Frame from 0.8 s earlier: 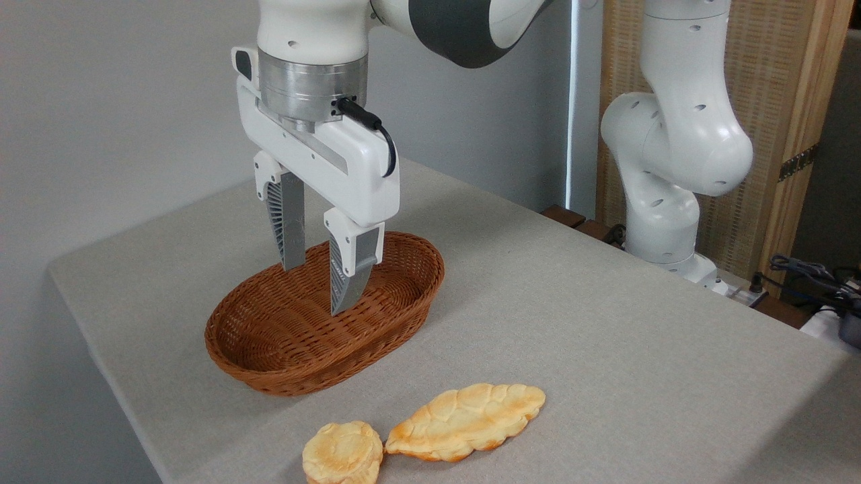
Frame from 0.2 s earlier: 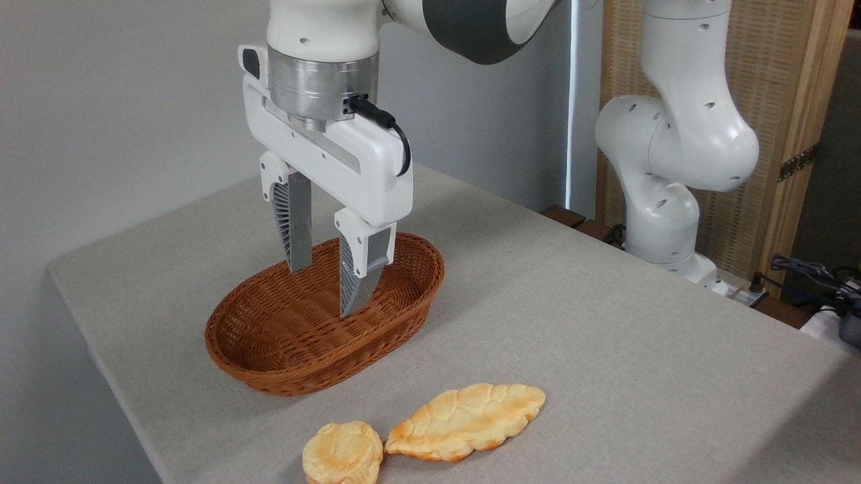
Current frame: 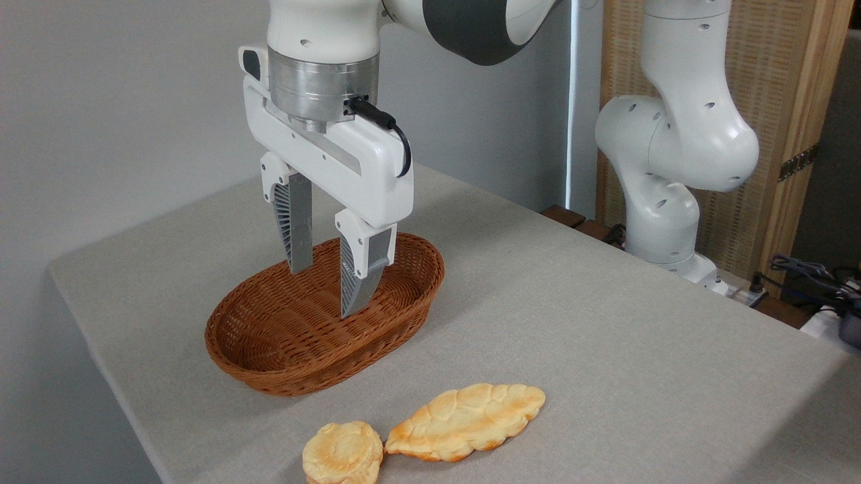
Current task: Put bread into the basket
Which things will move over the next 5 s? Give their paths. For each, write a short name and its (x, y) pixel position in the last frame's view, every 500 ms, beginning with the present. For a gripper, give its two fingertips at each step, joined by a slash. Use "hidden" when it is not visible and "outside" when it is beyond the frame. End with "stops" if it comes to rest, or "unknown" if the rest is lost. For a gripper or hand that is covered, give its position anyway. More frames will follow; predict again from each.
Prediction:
round bread bun: (343, 454) (343, 454) (343, 454) (342, 453) (337, 447) (331, 441) (329, 437) (331, 438) (322, 436) (283, 381) (294, 291)
robot gripper: (295, 273)/(343, 317) (312, 289)/(362, 335) (305, 363)/(355, 412) (299, 423)/(349, 474) (302, 426)/(347, 477) (305, 430)/(344, 481) (308, 433)/(342, 481) (311, 436)/(339, 479) (304, 432)/(324, 471) (265, 379)/(283, 413) (277, 288)/(295, 320)

